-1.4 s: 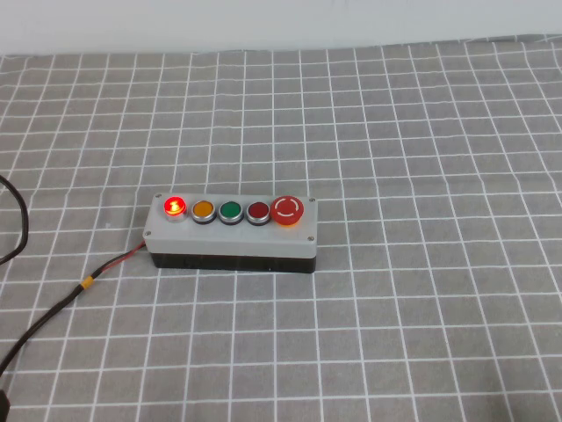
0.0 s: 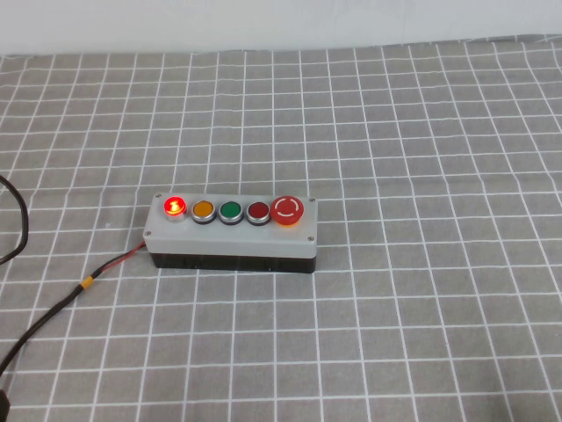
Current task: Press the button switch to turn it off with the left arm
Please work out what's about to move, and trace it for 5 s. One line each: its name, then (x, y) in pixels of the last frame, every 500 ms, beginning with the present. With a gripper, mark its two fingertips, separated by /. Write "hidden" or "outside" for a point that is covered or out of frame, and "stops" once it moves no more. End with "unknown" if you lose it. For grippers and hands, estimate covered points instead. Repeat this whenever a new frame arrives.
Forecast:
robot's left gripper: outside outside outside outside outside (99, 250)/(99, 250) (176, 207)/(176, 207) (170, 200)/(170, 200) (174, 197)/(174, 197) (178, 193)/(178, 193) (174, 190)/(174, 190)

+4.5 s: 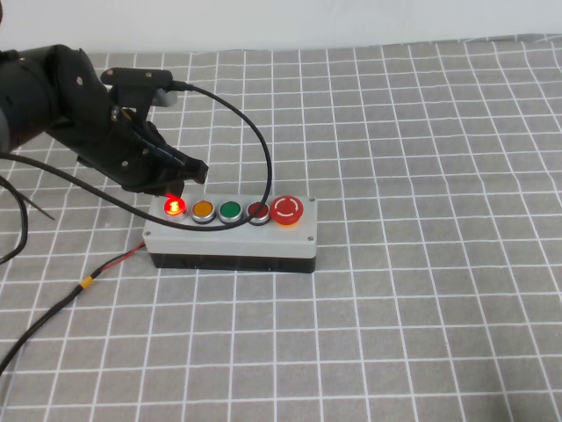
robot's left gripper: (178, 193)/(178, 193) (174, 190)/(174, 190) (170, 206)/(170, 206) (171, 200)/(171, 200) (172, 203)/(172, 203) (144, 117)/(145, 117) (29, 223)/(29, 223) outside outside (5, 384)/(5, 384) (16, 405)/(16, 405)

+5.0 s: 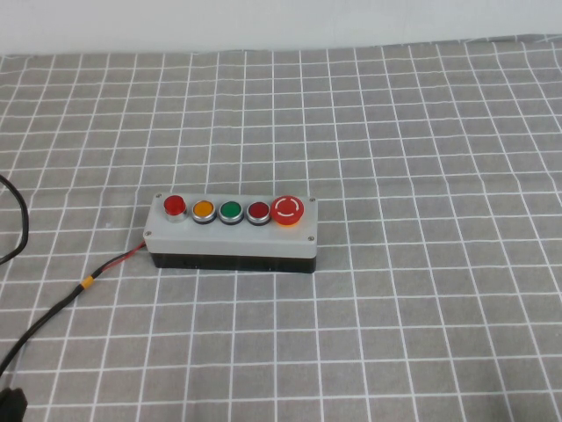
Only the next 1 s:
robot's left gripper: (16, 405)/(16, 405) (6, 380)/(6, 380) (15, 396)/(15, 396)

